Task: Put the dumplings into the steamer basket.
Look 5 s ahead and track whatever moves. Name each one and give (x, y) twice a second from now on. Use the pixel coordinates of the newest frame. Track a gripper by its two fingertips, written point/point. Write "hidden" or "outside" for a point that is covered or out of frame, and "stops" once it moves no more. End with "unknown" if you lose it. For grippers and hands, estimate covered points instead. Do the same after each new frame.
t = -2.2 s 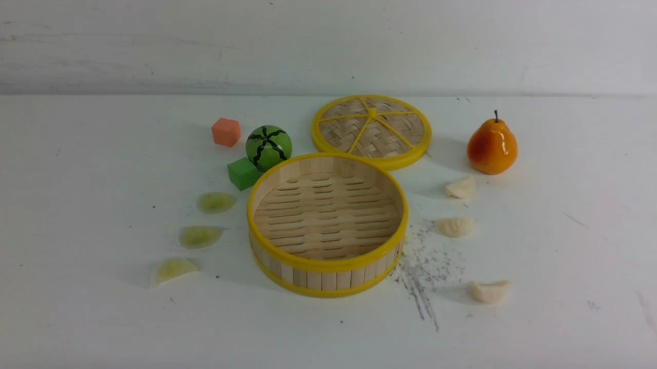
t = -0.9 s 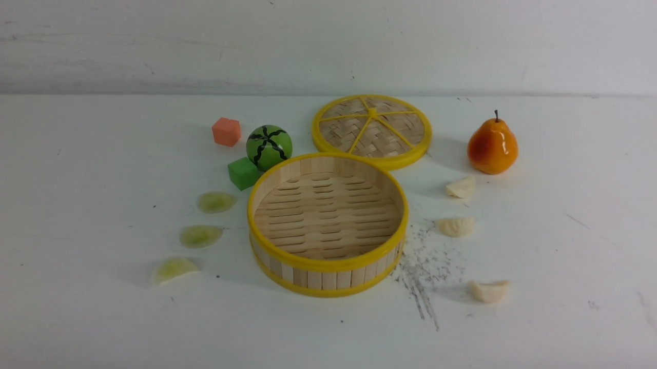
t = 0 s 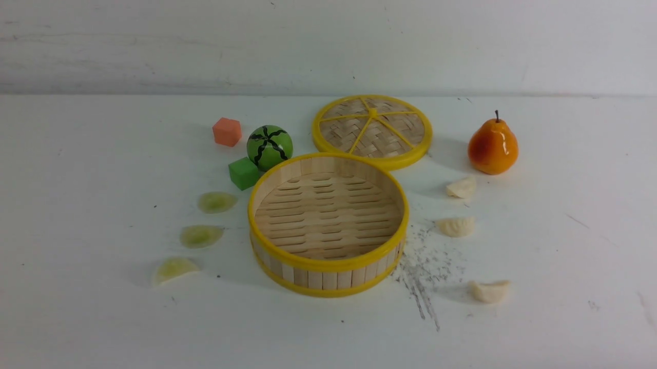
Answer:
pale green dumpling: (217, 202) (217, 202) (217, 202) (217, 202) (217, 202) (208, 203) (191, 206) (188, 206) (189, 205) (205, 176) (247, 148)
robot's left gripper: outside outside (167, 254)/(167, 254) (169, 137)/(170, 137) (198, 163)/(230, 179) (205, 190)/(233, 203) (185, 195)/(199, 198) (185, 195)/(197, 195) (179, 197)/(202, 197) (186, 186)/(203, 185) (284, 149)/(301, 145)

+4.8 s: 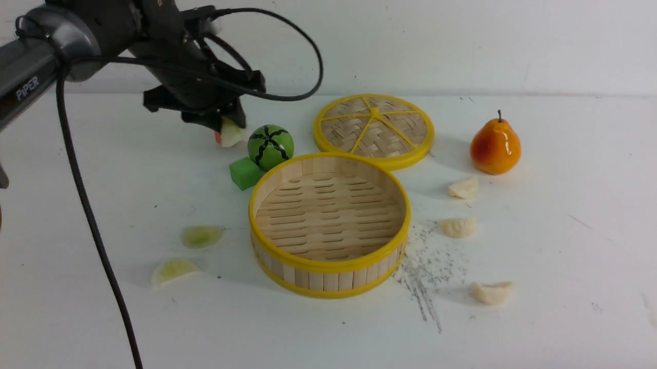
pale green dumpling: (231, 131) (272, 172) (297, 197) stops
pale green dumpling: (201, 236) (201, 236) (201, 236) (201, 236) (200, 236) (195, 236) (183, 232) (182, 218) (183, 201) (207, 186) (284, 197)
robot's left gripper: (227, 123)/(244, 119) (307, 176)/(323, 173) (288, 194)/(311, 189) (195, 112)/(227, 115) (193, 209)/(217, 216) (201, 227)/(209, 229) (176, 209)/(182, 209) (167, 211)/(196, 209) (174, 235)/(191, 234) (195, 168)/(213, 164) (299, 191)/(316, 187)

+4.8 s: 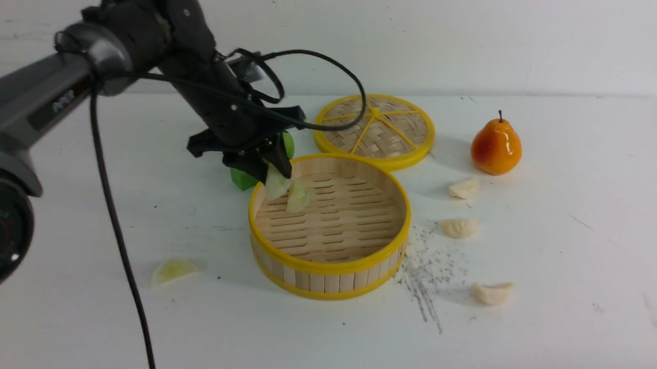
pale green dumpling: (276, 181) (297, 220) stops
pale green dumpling: (174, 271) (174, 271) (174, 271) (173, 274) (172, 277) (171, 280) (182, 284) (185, 285) (183, 287) (217, 261) (276, 216)
robot's left gripper: (271, 175)/(288, 170) (293, 217)/(310, 214) (267, 166)/(298, 165) (163, 232)/(193, 239) (171, 262)/(197, 273) (170, 270)/(196, 275) (204, 248)/(205, 248) (176, 225)/(183, 225) (166, 256)/(196, 254) (180, 283)/(196, 282) (264, 183)/(281, 180)

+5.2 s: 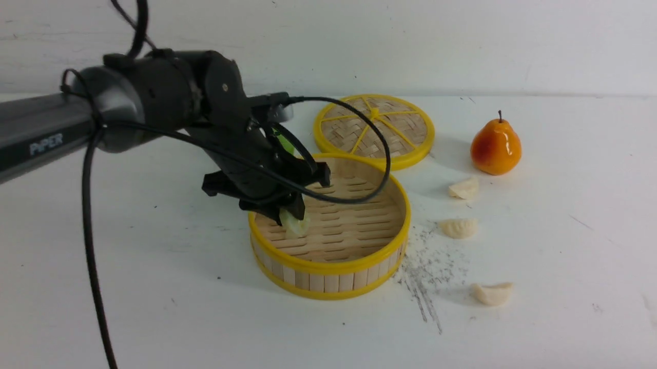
pale green dumpling: (293, 220) (302, 243) stops
robot's left gripper: (286, 209)/(303, 207) (300, 235)/(316, 236) (294, 224)/(321, 226) outside (77, 90)/(77, 90) (159, 195)/(159, 195) (161, 192)/(161, 192) (162, 186)/(162, 186) (162, 187)/(162, 187) (160, 199)/(161, 199) (162, 207)/(163, 207)
robot's right gripper: outside outside outside outside outside outside outside outside (597, 139)/(599, 139) (462, 178)/(498, 184) (452, 175)/(481, 183)

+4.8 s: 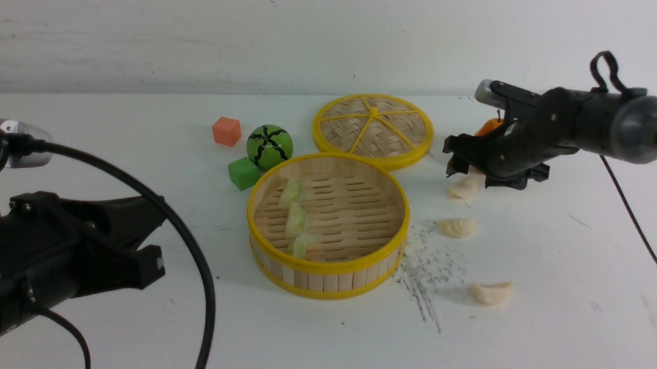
white dumpling: (462, 188) (453, 190) (450, 190) (444, 194) (440, 201) (442, 206) (446, 210) (416, 183) (374, 147) hidden (328, 191)
robot's left gripper: (160, 205)/(161, 205) (164, 209)/(166, 210) (163, 209)/(167, 210) (162, 209)/(167, 210) (161, 209)/(168, 210) (161, 209)/(169, 210) (160, 210)/(169, 211) (67, 188)/(67, 188) (58, 195)/(58, 195) stops
robot's right gripper: (449, 171)/(483, 182) (464, 186)/(470, 187) (462, 164)/(465, 164) (424, 181)/(452, 187) (419, 190)/(427, 189) (430, 145)/(431, 145) (426, 195)/(446, 189) (433, 199)/(445, 195) (327, 163)/(339, 159) (315, 186)/(328, 180) (316, 135)/(343, 117)

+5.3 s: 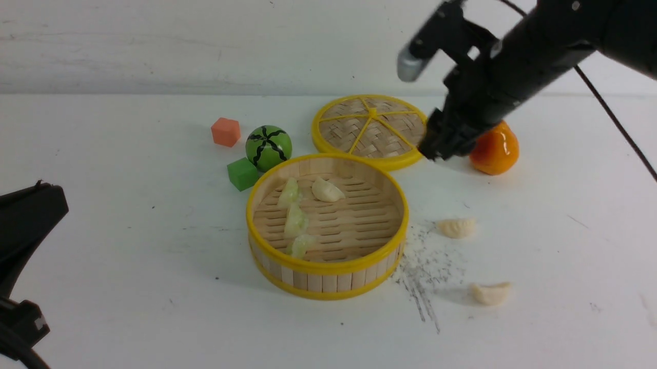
white dumpling: (456, 227) (457, 228) (463, 217) (431, 199) (339, 205) (338, 207) stops
white dumpling: (491, 292) (491, 292) (491, 292) (491, 292) (491, 292) (491, 292) (491, 292) (492, 294) (483, 269) (418, 240) (353, 245)
robot's right gripper: (433, 162)/(450, 139) (436, 236)/(448, 215) (449, 245)/(453, 238) (387, 150)/(395, 147) (315, 197)/(321, 192) (319, 201)/(333, 187) (459, 170)/(469, 147) (486, 304)/(493, 281) (473, 291)/(479, 278) (372, 186)/(382, 178) (332, 242)/(341, 231)

